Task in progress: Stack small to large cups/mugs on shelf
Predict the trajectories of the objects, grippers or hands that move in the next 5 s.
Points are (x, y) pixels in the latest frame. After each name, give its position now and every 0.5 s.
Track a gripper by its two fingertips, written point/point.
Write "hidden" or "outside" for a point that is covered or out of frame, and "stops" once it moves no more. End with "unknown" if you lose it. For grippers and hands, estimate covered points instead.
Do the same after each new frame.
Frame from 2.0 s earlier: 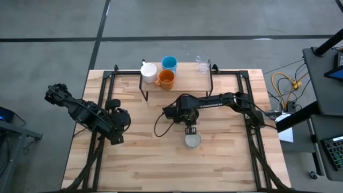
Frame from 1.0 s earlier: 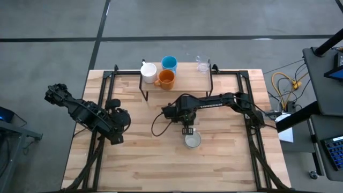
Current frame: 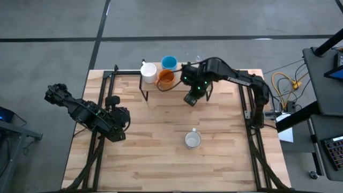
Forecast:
dark green cup: (199, 91) (201, 84) (202, 82) (201, 82) (200, 81) (195, 79) (190, 77) (188, 75) stops
robot's right gripper: (194, 98)/(194, 98) (197, 88)/(197, 88) (198, 84)/(198, 84) (200, 84)/(200, 84) (200, 83)/(200, 83) (194, 82)/(194, 82) (191, 81)/(191, 81) (191, 78)/(191, 78) (187, 79)/(187, 79) (187, 78)/(187, 77) (185, 78)/(186, 74)

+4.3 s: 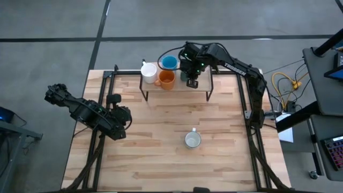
robot's left gripper: (130, 114)/(130, 116) (130, 114)/(130, 116) (130, 114)/(130, 116) (139, 124)/(139, 126) (154, 122)/(154, 123) (159, 127)/(159, 127) (170, 128)/(170, 128) (179, 131)/(179, 131) (183, 141)/(183, 141) (182, 150)/(182, 150) (182, 150)/(182, 150)
robot's right gripper: (187, 78)/(187, 78) (187, 78)/(187, 76) (184, 74)/(185, 70) (194, 79)/(196, 73) (208, 114)/(210, 109) (199, 140)/(199, 140) (203, 143)/(203, 143) (199, 144)/(200, 144) (195, 131)/(195, 131) (191, 123)/(191, 123) (194, 131)/(194, 131)

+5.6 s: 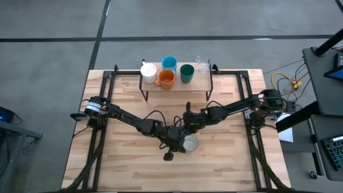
white mug with blue pattern: (190, 143) (192, 142) (192, 141) (192, 140) (192, 140) (192, 140) (193, 141) (194, 141) (196, 139) (195, 128) (194, 91)
robot's left gripper: (186, 150)/(186, 150) (190, 147)/(190, 147) (192, 140)/(192, 140) (175, 125)/(174, 126) (176, 127)/(172, 132) (184, 130)/(179, 137) (188, 134)/(183, 141) (188, 137)/(184, 144) (188, 138)/(188, 139) (188, 128)/(187, 129) (185, 93)/(185, 94)
robot's right gripper: (182, 134)/(182, 134) (183, 132)/(183, 132) (188, 123)/(188, 123) (191, 111)/(191, 111) (188, 126)/(190, 123) (189, 127)/(192, 124) (189, 128)/(192, 124) (188, 128)/(191, 124) (188, 128)/(191, 124) (190, 125)/(193, 121) (191, 124)/(193, 120)

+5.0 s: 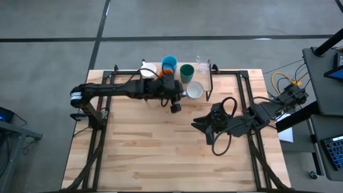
white mug with blue pattern: (194, 91) (193, 85) (193, 82) stops
robot's left gripper: (185, 93)/(185, 94) (182, 85)/(183, 86) (185, 85)/(186, 87) (186, 83)/(187, 84) (185, 82)/(186, 83) (184, 81)/(184, 82) (184, 80)/(184, 81) (183, 80)/(184, 81) (182, 78)/(185, 82) (184, 78)/(186, 82) (179, 71)/(181, 75)
robot's right gripper: (191, 124)/(193, 120) (194, 125)/(196, 122) (194, 125)/(196, 121) (194, 125)/(196, 121) (194, 125)/(196, 121) (194, 125)/(196, 121) (194, 125)/(196, 121) (194, 125)/(196, 121) (194, 125)/(196, 121) (194, 124)/(196, 121) (196, 118)/(198, 114)

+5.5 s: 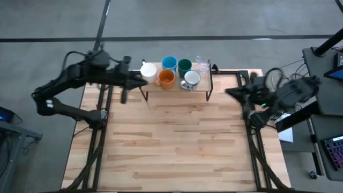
robot's left gripper: (150, 82)/(150, 82) (137, 114)/(137, 114) (135, 115)/(135, 115) (124, 102)/(124, 102) (132, 98)/(132, 98) (136, 98)/(136, 98) (133, 103)/(133, 103) (134, 107)/(134, 107) (134, 107)/(134, 107) (131, 105)/(131, 105) (131, 106)/(131, 106)
robot's right gripper: (222, 92)/(222, 92) (230, 98)/(230, 98) (220, 109)/(220, 109) (240, 85)/(240, 85) (227, 107)/(227, 107) (226, 106)/(226, 106) (226, 105)/(226, 105) (226, 105)/(226, 105) (221, 107)/(221, 107) (218, 107)/(219, 107) (218, 108)/(218, 108)

